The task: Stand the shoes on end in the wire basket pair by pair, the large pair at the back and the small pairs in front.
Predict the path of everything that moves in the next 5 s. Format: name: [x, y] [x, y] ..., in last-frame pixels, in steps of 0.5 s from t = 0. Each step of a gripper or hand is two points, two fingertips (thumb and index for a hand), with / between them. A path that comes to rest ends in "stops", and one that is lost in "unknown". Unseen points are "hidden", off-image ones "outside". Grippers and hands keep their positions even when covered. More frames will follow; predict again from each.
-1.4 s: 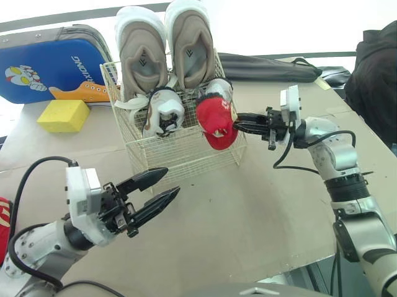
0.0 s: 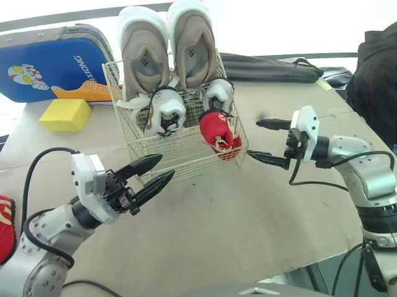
small red shoe: [220, 134] [233, 134] [245, 133] [248, 134] [247, 134] [248, 134] [249, 134] [246, 132] [251, 133] stops
small red shoe: [4, 228] [14, 211] [28, 197] [33, 193] [38, 183] [49, 164] [60, 146] [130, 100] [182, 106] [198, 123] [202, 135]
small white shoe with brown logo: [165, 113] [181, 110] [195, 108] [199, 107] [198, 108] [198, 107] [198, 107] [195, 107] [201, 107] [207, 111] [206, 114]
left gripper: [163, 156]/[175, 171] [154, 153]/[167, 167] [93, 149]/[108, 153] [22, 174]/[35, 176] [11, 183]/[20, 186] [29, 166]/[37, 167] [47, 149]/[54, 149] [120, 109]/[127, 110] [170, 117]/[179, 121] [186, 135]/[197, 143] [184, 146]/[199, 157]
right gripper: [256, 123]/[246, 152] [266, 100]/[250, 129] [244, 82]/[230, 119] [219, 119]/[218, 162] [220, 145]/[225, 188] [230, 142]/[233, 187] [239, 140]/[240, 185] [251, 134]/[248, 177] [260, 131]/[252, 173] [265, 133]/[255, 174] [269, 136]/[258, 175]
human hand: outside outside outside outside outside outside outside outside [9, 111]/[5, 118] [14, 106]/[11, 114] [14, 104]/[13, 112]

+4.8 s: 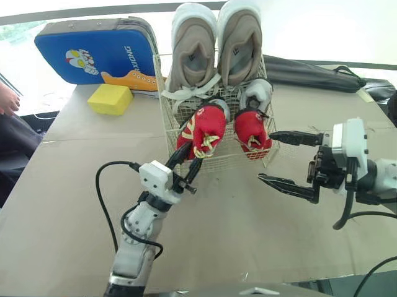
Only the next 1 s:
small red shoe: [202, 131] [203, 142] [200, 143]
left gripper: [190, 143]/[202, 155] [176, 150]/[194, 161] [190, 174]/[200, 189]
right gripper: [269, 135]/[257, 176] [270, 137]/[258, 175] [274, 150]/[262, 186]
human hand: [19, 101]/[18, 110] [7, 108]/[5, 116] [10, 98]/[7, 109]

